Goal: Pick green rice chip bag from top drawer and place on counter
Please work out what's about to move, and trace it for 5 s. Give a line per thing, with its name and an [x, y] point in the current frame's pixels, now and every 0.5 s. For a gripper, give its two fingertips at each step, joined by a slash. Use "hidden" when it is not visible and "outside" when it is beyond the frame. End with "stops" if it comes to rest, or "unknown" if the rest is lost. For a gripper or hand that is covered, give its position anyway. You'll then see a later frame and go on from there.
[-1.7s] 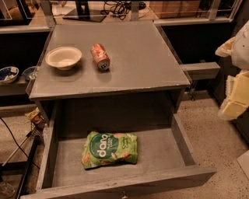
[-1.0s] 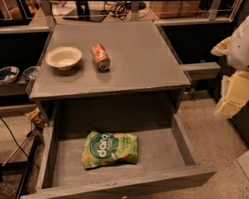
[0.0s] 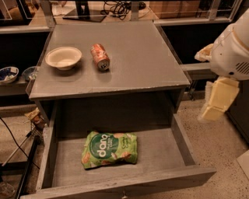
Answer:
robot gripper: [202, 120]/[196, 58] [191, 124]/[184, 65] [179, 131]/[174, 72] [166, 136]/[161, 81] [158, 139]/[153, 85] [151, 141]/[148, 88] [142, 144]/[139, 93] [133, 149]/[131, 100] [130, 154]/[128, 106] [126, 159]/[125, 112] [123, 160]/[122, 114]

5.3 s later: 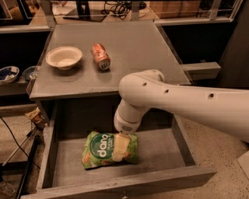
green rice chip bag: [109, 150] [109, 150] [109, 150] [109, 150] [109, 150] [109, 150] [109, 153] [111, 153] [116, 152] [121, 150] [126, 147]
robot gripper: [117, 160]/[117, 116] [114, 163]/[115, 120] [110, 169]/[111, 126] [109, 170]/[110, 128] [108, 172]/[109, 130] [107, 172]/[108, 136] [106, 166]/[108, 147] [108, 163]/[109, 150] [112, 159]/[113, 147] [117, 156]/[118, 143] [122, 152]/[123, 140]

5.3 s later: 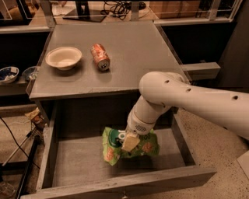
green rice chip bag: [130, 144] [139, 135] [141, 132] [146, 127] [173, 108] [171, 103] [181, 73] [171, 68] [161, 63] [158, 55] [156, 52]
robot gripper: [126, 150]/[126, 138] [134, 141]/[133, 128] [136, 138]/[136, 125] [140, 133]/[139, 120] [165, 115]/[163, 101] [163, 109]/[162, 96] [172, 79]/[170, 66] [163, 74]/[162, 62] [154, 70]/[153, 58] [151, 60]/[150, 49] [149, 57]/[148, 47]

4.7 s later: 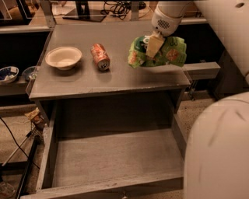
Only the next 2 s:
green rice chip bag: [157, 52] [156, 52] [155, 55] [153, 58] [151, 61]
robot gripper: [149, 57]/[149, 46] [149, 57]/[148, 47] [148, 59]/[147, 49] [146, 62]/[146, 52] [144, 65]/[144, 54]

